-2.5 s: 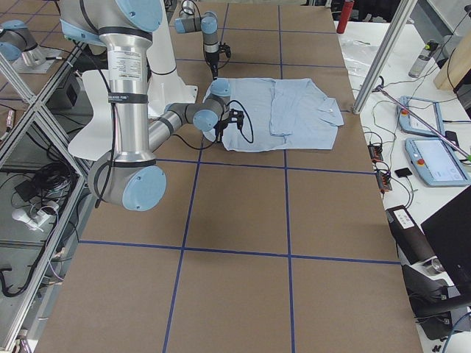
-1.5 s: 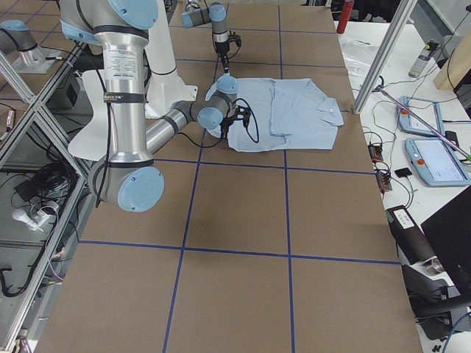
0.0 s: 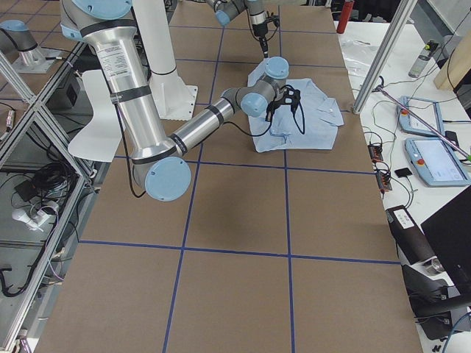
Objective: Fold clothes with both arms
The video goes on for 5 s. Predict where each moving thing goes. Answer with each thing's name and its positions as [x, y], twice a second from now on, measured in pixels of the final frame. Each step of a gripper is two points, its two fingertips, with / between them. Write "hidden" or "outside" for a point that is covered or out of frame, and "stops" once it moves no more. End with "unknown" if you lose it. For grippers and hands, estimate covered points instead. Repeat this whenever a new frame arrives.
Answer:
light blue shirt: [290, 112] [295, 112] [299, 112] stops
robot's left gripper: [266, 58]/[266, 58] [286, 52]/[286, 52] [296, 62]/[296, 62] [302, 65]/[302, 65] [307, 69]/[307, 69] [307, 70]/[307, 70] [308, 70]/[308, 70] [307, 70]/[308, 71] [305, 64]/[308, 69] stops
robot's right gripper: [269, 119]/[269, 119] [288, 119]/[288, 119] [304, 119]/[304, 119] [313, 123]/[313, 123] [320, 129]/[320, 129] [323, 133]/[323, 133] [322, 134]/[322, 134] [319, 128]/[318, 137] [303, 128]/[302, 143] [285, 138]/[284, 154] [279, 140]/[278, 154]

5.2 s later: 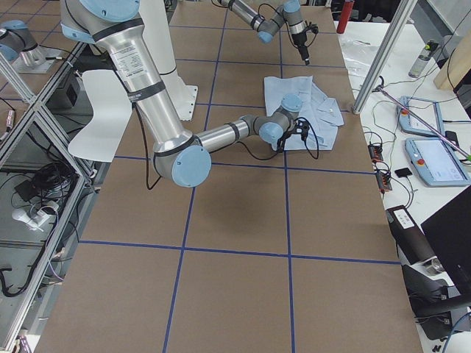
light blue shirt: [301, 114] [297, 118] [292, 122] [283, 130] [243, 136] [215, 140] [210, 140] stops
robot's left gripper: [303, 61]/[307, 66] [303, 61]/[306, 65] [303, 61]/[306, 65] [302, 59]/[305, 64] [301, 58]/[304, 62] [299, 57]/[302, 60] [298, 57]/[300, 61] [280, 71]/[284, 73] [250, 82]/[255, 85] [243, 92]/[249, 97] [240, 98]/[245, 104]
robot's right gripper: [279, 142]/[278, 152] [279, 148]/[279, 148] [270, 145]/[270, 145] [238, 147]/[238, 147] [190, 128]/[190, 128] [155, 114]/[155, 115] [162, 101]/[164, 117] [199, 90]/[200, 110] [220, 96]/[221, 115] [224, 97]/[224, 117] [224, 98]/[224, 118]

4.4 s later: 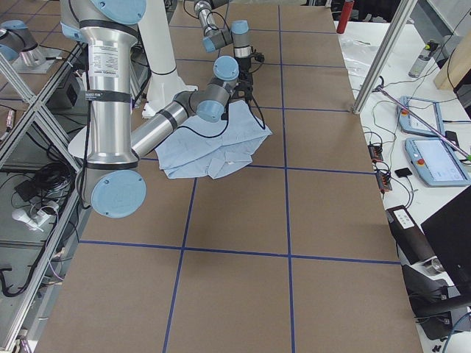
light blue shirt: [211, 140] [211, 140] [211, 140] [211, 140] [211, 140] [211, 140] [230, 131] [250, 121] [260, 117] [269, 113] [272, 112]
robot's left gripper: [243, 90]/[249, 94] [241, 97]/[246, 103] [240, 100]/[245, 105] [239, 100]/[243, 106] [239, 102]/[242, 106] [240, 103]/[241, 104] [258, 94]/[258, 94] [286, 84]/[286, 84] [308, 83]/[308, 83] [315, 80]/[315, 80] [311, 79]/[316, 80]
robot's right gripper: [223, 97]/[224, 116] [224, 98]/[224, 117] [224, 99]/[225, 118] [225, 99]/[225, 119] [226, 99]/[226, 118] [227, 100]/[227, 119] [229, 100]/[229, 120] [234, 100]/[234, 120] [239, 102]/[238, 121] [241, 103]/[241, 122] [244, 102]/[244, 121]

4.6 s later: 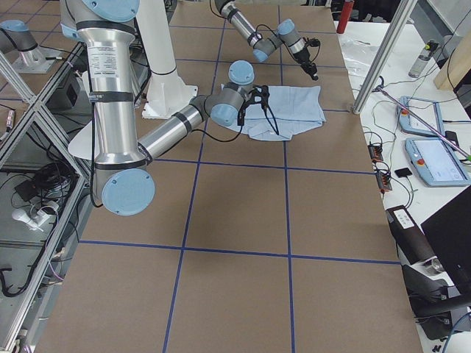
robot's left gripper: [315, 80]/[315, 81] [309, 77]/[314, 79] [294, 68]/[299, 70] [283, 55]/[287, 57] [280, 52]/[284, 55] stops
robot's right gripper: [242, 103]/[241, 122] [245, 101]/[245, 120] [244, 100]/[245, 116] [238, 97]/[241, 110] [234, 104]/[237, 115] [233, 109]/[236, 119] [233, 112]/[236, 122] [234, 114]/[237, 123] [232, 120]/[235, 129] [236, 117]/[239, 127] [248, 110]/[253, 119]

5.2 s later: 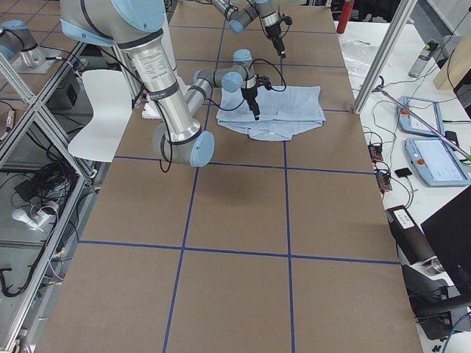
robot's left gripper: [280, 56]/[283, 59] [280, 56]/[284, 59] [280, 58]/[283, 61] [280, 58]/[283, 61] [273, 62]/[276, 65] [245, 72]/[250, 75] [225, 81]/[231, 84] [220, 82]/[226, 86] [219, 84]/[224, 88] [219, 87]/[224, 90] [220, 88]/[223, 90]
robot's right gripper: [252, 111]/[257, 120] [254, 115]/[260, 124] [260, 123]/[266, 132] [270, 135]/[277, 144] [267, 125]/[275, 136] [260, 118]/[265, 131] [257, 113]/[260, 127] stops

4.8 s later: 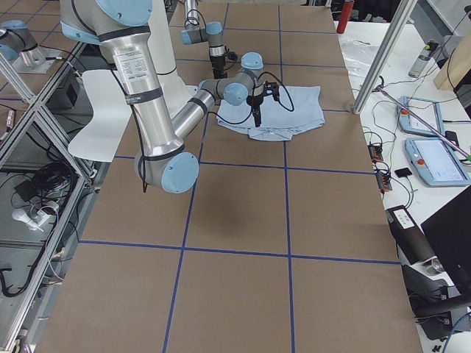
robot's right gripper: [255, 112]/[257, 126] [254, 113]/[257, 127] [254, 113]/[257, 127] [254, 113]/[257, 127] [254, 114]/[256, 128] [254, 114]/[256, 128] [253, 114]/[256, 128] [250, 112]/[252, 126] [240, 105]/[237, 119] [229, 106]/[221, 118] [227, 111]/[218, 121]

